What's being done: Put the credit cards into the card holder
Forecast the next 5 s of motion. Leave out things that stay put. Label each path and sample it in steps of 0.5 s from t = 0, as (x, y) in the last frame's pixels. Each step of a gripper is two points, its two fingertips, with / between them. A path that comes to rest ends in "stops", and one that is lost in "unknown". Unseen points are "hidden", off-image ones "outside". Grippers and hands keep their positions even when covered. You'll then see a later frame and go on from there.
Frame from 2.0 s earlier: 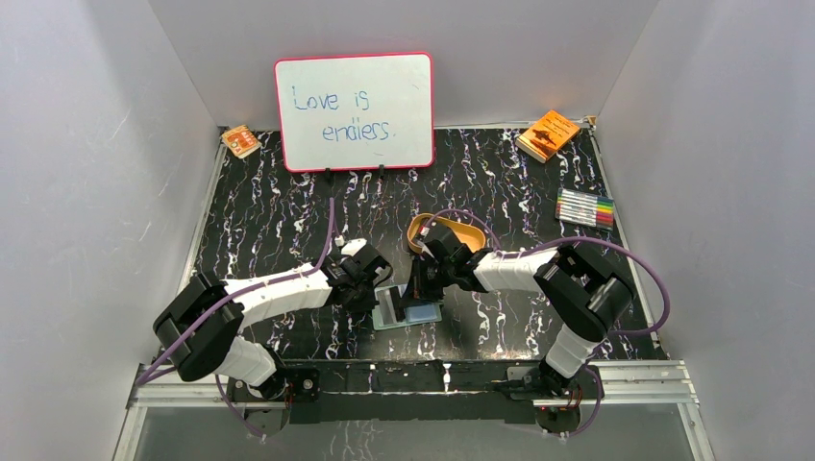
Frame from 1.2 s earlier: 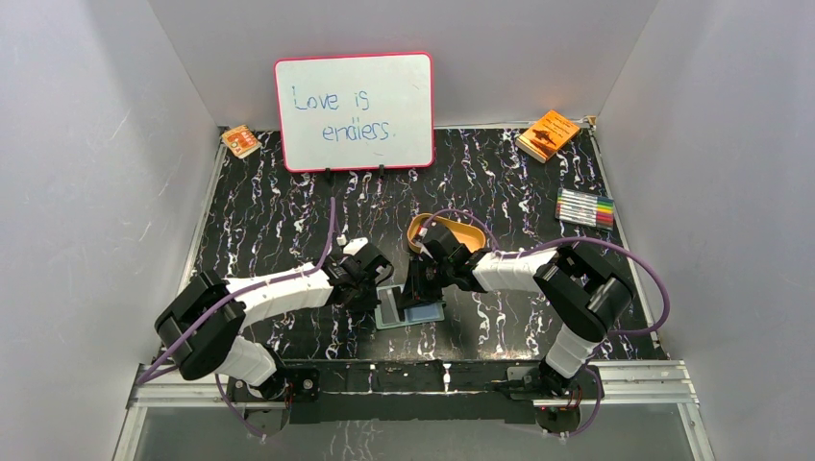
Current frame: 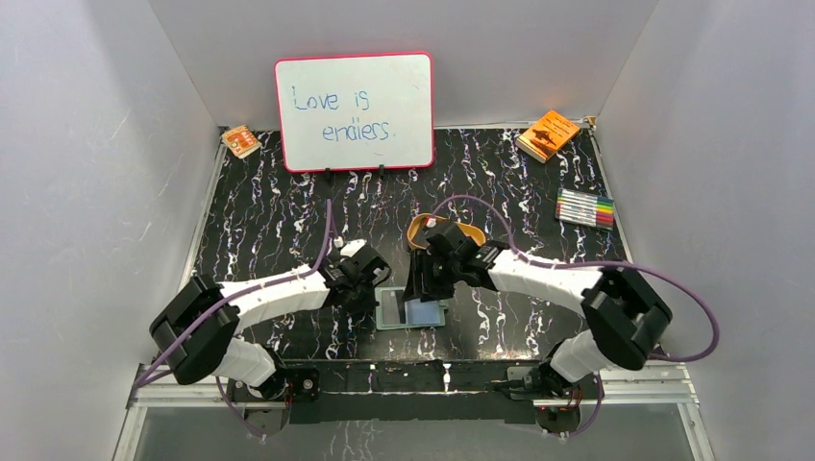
black credit card: (430, 234) (430, 234) (430, 234) (430, 234) (430, 234) (432, 234) (436, 234) (440, 234) (441, 233) (447, 247) (451, 305)
robot's left gripper: (366, 307)/(370, 307) (336, 301)/(370, 289) (329, 309)/(362, 298) (329, 309)/(362, 298) (329, 310)/(361, 299) (329, 311)/(361, 300) (330, 311)/(362, 300) (328, 309)/(360, 298) (328, 304)/(360, 293) (347, 297)/(380, 290) (382, 293)/(413, 290)
robot's right gripper: (404, 297)/(421, 298) (436, 232)/(458, 240) (431, 234)/(448, 244) (430, 236)/(442, 244) (433, 238)/(440, 243) (439, 241)/(441, 243) (445, 236)/(445, 237) (452, 225)/(452, 225) (449, 233)/(449, 233) (452, 260)/(452, 260) (456, 306)/(456, 306)

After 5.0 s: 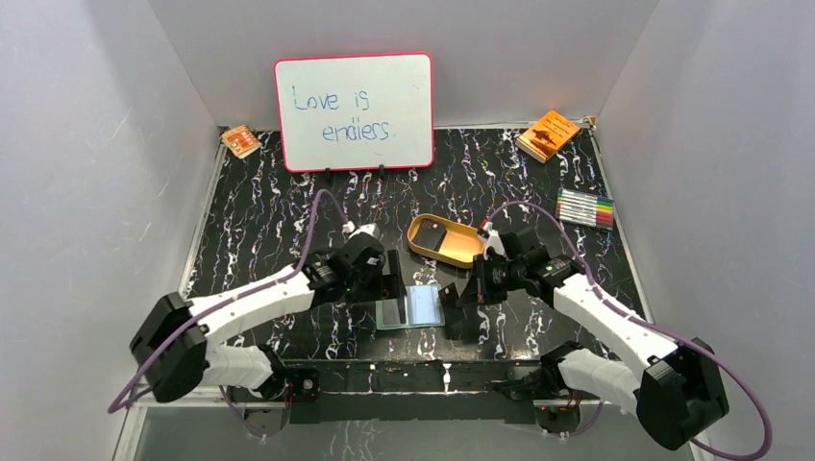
black credit card: (451, 304) (448, 312) (447, 315) (447, 317) (448, 318) (448, 319) (448, 311) (441, 297) (439, 299) (437, 308) (433, 313)
robot's left gripper: (372, 296)/(405, 292) (392, 294)/(418, 292) (400, 293)/(417, 292) (406, 293)/(413, 293) stops
robot's right gripper: (457, 303)/(457, 303) (453, 308)/(453, 308) (453, 312)/(453, 312) (454, 315)/(454, 315) (455, 314)/(455, 314) (454, 318)/(454, 318) (454, 319)/(454, 319) (452, 303)/(452, 303) (445, 296)/(445, 296) (443, 298)/(443, 298) (439, 308)/(439, 308)

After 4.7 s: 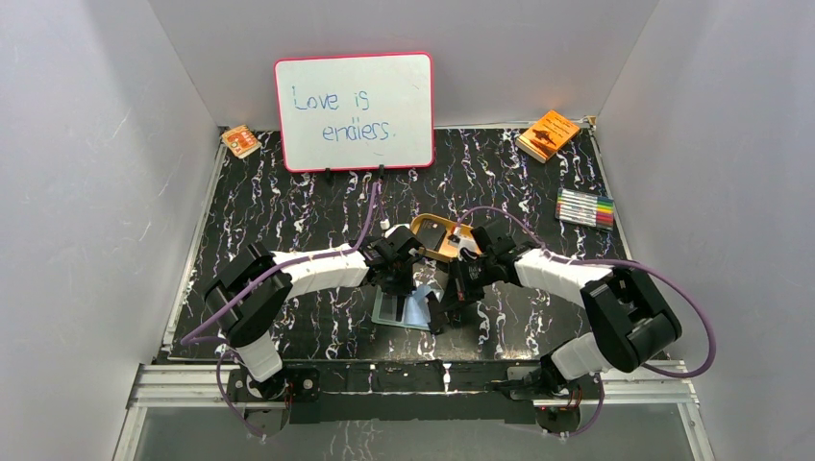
dark card with magnetic stripe: (391, 304) (386, 309) (382, 312) (381, 312) (380, 313) (377, 315) (377, 315) (377, 315) hidden hidden hidden
black credit card: (436, 312) (431, 314) (427, 315) (421, 318) (412, 320) (403, 317) (398, 308) (394, 314) (396, 312) stops
robot's left gripper: (408, 293)/(409, 293) (402, 293)/(408, 293) (388, 294)/(409, 294) (382, 285)/(409, 284) (363, 295)/(390, 292) (356, 302)/(383, 298) (354, 302)/(381, 297) (346, 298)/(373, 291) (339, 314)/(360, 309) (344, 316)/(353, 315) (351, 311)/(358, 310)
robot's right gripper: (439, 309)/(439, 309) (435, 310)/(435, 310) (431, 311)/(431, 311) (423, 311)/(423, 311) (412, 316)/(412, 316) (408, 311)/(408, 311) (403, 307)/(403, 307) (396, 313)/(396, 313) (406, 298)/(406, 298) (406, 305)/(406, 305) (406, 308)/(406, 308)

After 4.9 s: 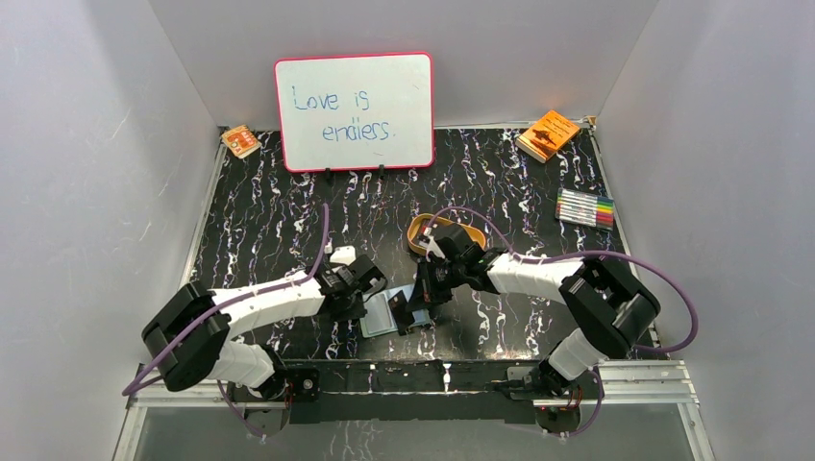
black credit card: (401, 312) (399, 311) (400, 308) (399, 307) (399, 306) (399, 304) (397, 304) (394, 307) (390, 309) (385, 309) (382, 310)
robot's right gripper: (407, 308)/(407, 308) (405, 308)/(405, 308) (406, 307)/(406, 307) (405, 306)/(405, 306) (407, 304)/(407, 304) (407, 303)/(407, 303) (404, 304)/(404, 304) (400, 307)/(400, 307) (396, 309)/(396, 309) stops

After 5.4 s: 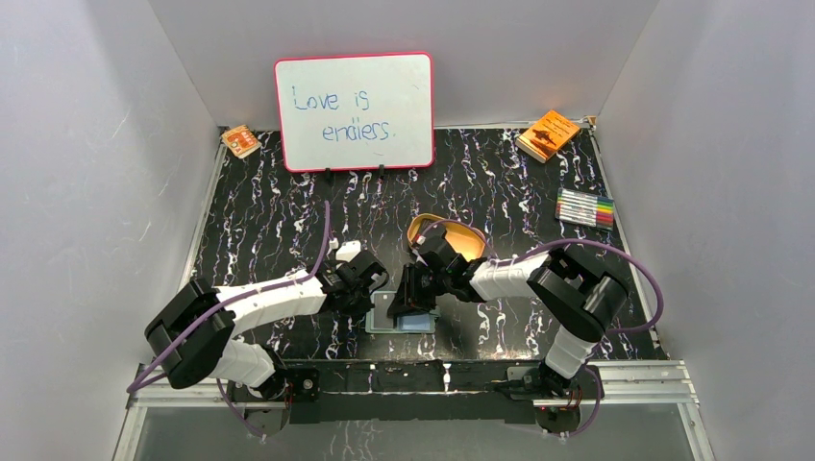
robot's left gripper: (362, 308)/(365, 308) (363, 308)/(365, 308) (360, 309)/(364, 308) (350, 311)/(359, 309) (338, 305)/(361, 300) (330, 301)/(364, 291) (328, 307)/(360, 296) stops
robot's right gripper: (388, 311)/(395, 313) (386, 311)/(394, 313) (384, 308)/(398, 311) (384, 300)/(406, 303) (398, 252)/(422, 251) (438, 222)/(458, 229) (430, 232)/(448, 241) (430, 237)/(443, 244) (432, 240)/(439, 244) (436, 242)/(439, 244) (442, 243)/(443, 244)

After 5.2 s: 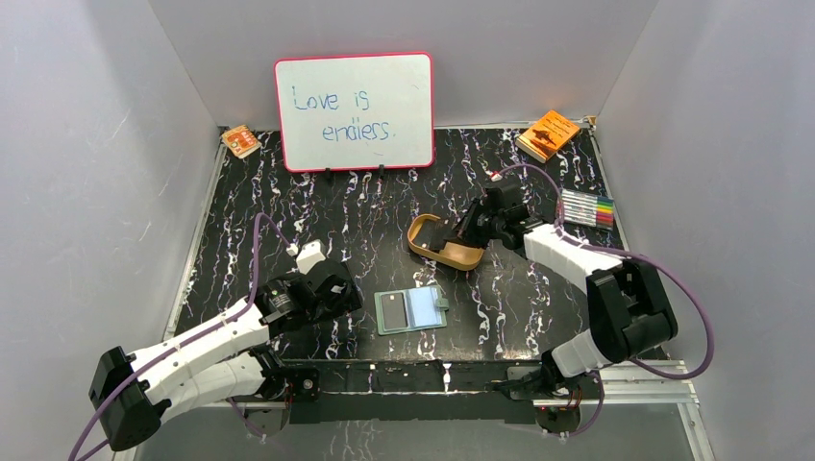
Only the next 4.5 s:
black credit card: (437, 236) (438, 235) (438, 239) (438, 244) (439, 255) stops
black credit card: (429, 236) (431, 236) (433, 240) (435, 245) (436, 255) (436, 257) (437, 257) (437, 258) (429, 254) (417, 248)
robot's left gripper: (330, 309)/(359, 298) (328, 309)/(357, 299) (329, 305)/(358, 294) (361, 253)/(385, 248) (399, 242)/(416, 246) (411, 243)/(422, 245) (410, 245)/(419, 248) (423, 248)/(430, 250) (426, 250)/(427, 250) (408, 242)/(409, 242)
robot's right gripper: (447, 237)/(447, 237) (456, 227)/(456, 227) (451, 231)/(451, 231) (450, 250)/(450, 250) (451, 258)/(451, 258) stops

